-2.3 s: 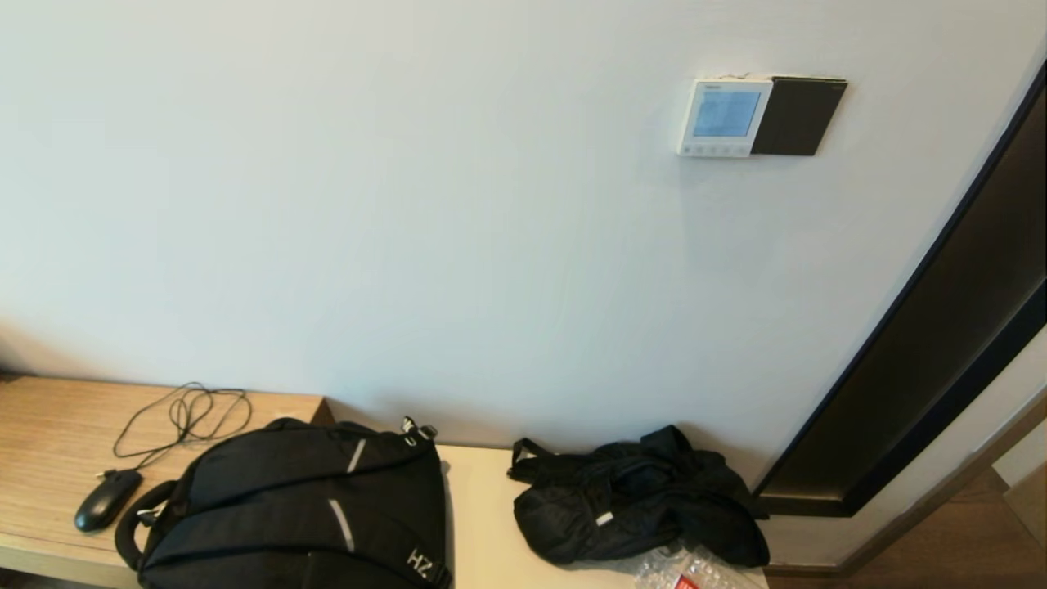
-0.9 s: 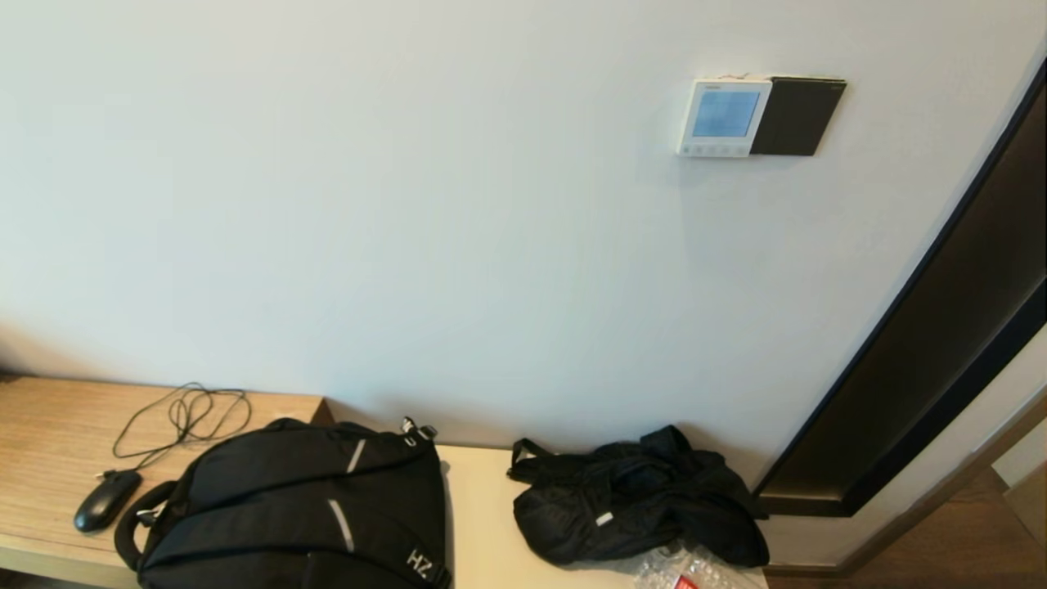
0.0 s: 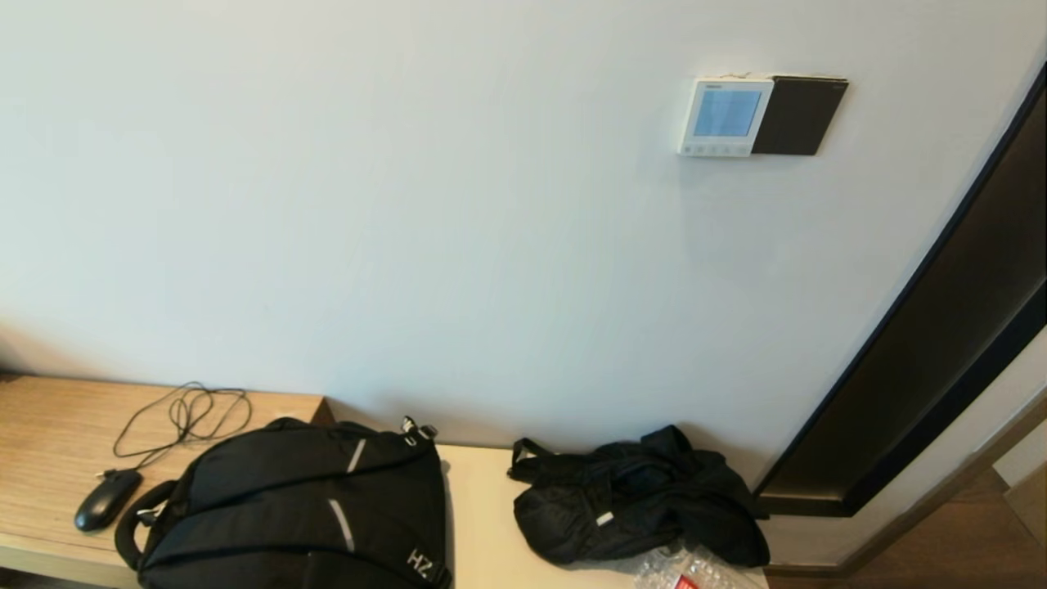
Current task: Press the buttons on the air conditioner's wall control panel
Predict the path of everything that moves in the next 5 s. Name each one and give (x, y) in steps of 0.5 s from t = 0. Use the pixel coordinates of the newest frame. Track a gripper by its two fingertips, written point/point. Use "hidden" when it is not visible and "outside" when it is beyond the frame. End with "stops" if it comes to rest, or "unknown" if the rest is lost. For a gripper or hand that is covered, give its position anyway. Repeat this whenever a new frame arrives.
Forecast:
robot's right gripper: outside (885, 112)/(889, 112) (780, 133)/(784, 132) (743, 156)/(746, 156) (749, 146)/(752, 146) (748, 138)/(751, 138) (742, 146)/(745, 146) (736, 142)/(739, 142) (717, 145)/(720, 145) stops

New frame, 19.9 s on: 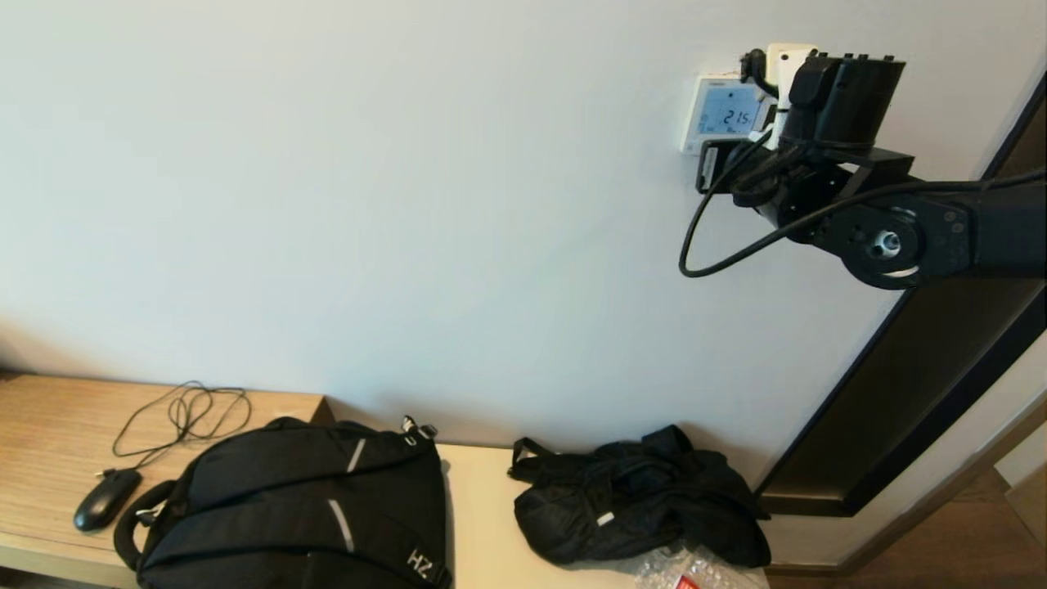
robot's right gripper: (732, 140)/(735, 140) (797, 147)/(800, 147) (876, 170)/(880, 170) (933, 218)/(936, 218) (986, 345)/(990, 345) (1015, 535)/(1019, 534) outside outside stops

